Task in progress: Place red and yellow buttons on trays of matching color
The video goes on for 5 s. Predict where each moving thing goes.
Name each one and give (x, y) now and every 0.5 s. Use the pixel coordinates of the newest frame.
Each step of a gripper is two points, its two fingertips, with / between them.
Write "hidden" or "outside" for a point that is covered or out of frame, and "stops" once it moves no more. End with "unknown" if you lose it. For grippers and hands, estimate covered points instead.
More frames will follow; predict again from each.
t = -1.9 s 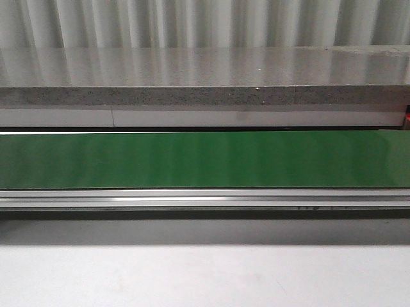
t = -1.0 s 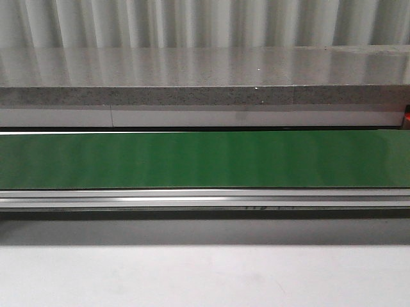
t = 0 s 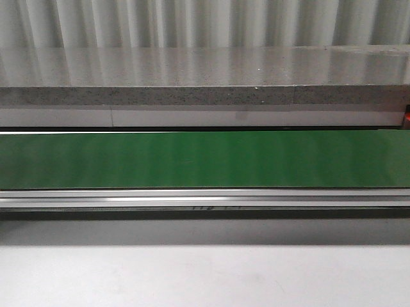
red mushroom push button: hidden hidden hidden (5, 141) (20, 136) (39, 133) (66, 133) (92, 133) (116, 132) (142, 132) (167, 132)

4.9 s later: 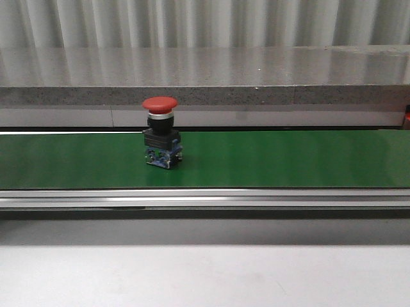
red mushroom push button: (162, 132) (188, 132) (213, 132) (239, 132) (262, 132) (290, 131) (318, 131) (345, 131) (382, 117) hidden hidden
yellow mushroom push button: hidden hidden hidden (2, 137) (18, 136) (44, 135) (70, 135) (97, 135) (124, 135) (148, 134) (174, 134)
robot's right gripper: outside outside outside outside outside outside outside (348, 94)/(401, 97) (344, 122)/(370, 122) outside outside

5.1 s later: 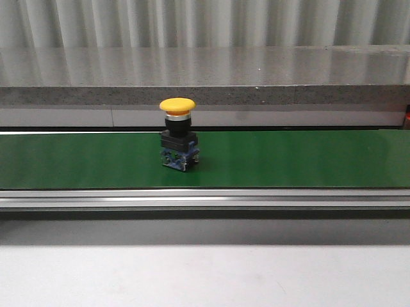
yellow mushroom push button: (179, 134) (204, 134) (230, 134) (256, 134) (283, 133) (310, 133) (329, 133) hidden hidden hidden hidden
robot's right gripper: outside outside outside outside (392, 94)/outside (333, 94)/(371, 93) (318, 119)/(340, 118) (381, 86)/(407, 88) outside stops

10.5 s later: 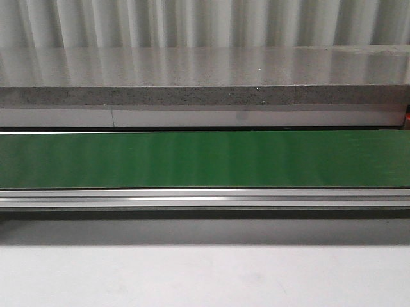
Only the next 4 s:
red push button with yellow tab: hidden hidden hidden hidden hidden (2, 147) (10, 140) (31, 138) (59, 138)

